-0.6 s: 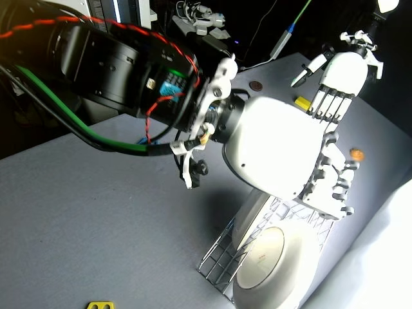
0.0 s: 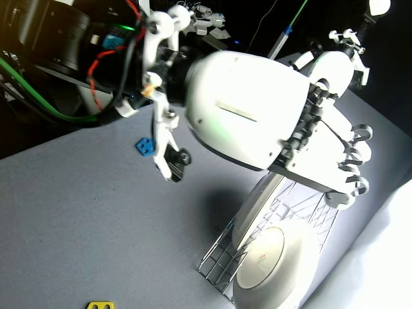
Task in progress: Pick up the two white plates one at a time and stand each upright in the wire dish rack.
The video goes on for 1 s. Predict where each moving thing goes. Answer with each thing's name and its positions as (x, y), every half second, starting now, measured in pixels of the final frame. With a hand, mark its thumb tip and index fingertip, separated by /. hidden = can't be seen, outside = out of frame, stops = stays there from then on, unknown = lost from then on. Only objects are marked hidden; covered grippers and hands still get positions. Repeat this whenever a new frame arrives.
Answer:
left robot hand: (299, 140)/(362, 159) (259, 130)/(313, 156) (246, 131)/(285, 145)
right robot hand: (279, 80)/(290, 127) (259, 76)/(268, 121) (257, 72)/(267, 117)

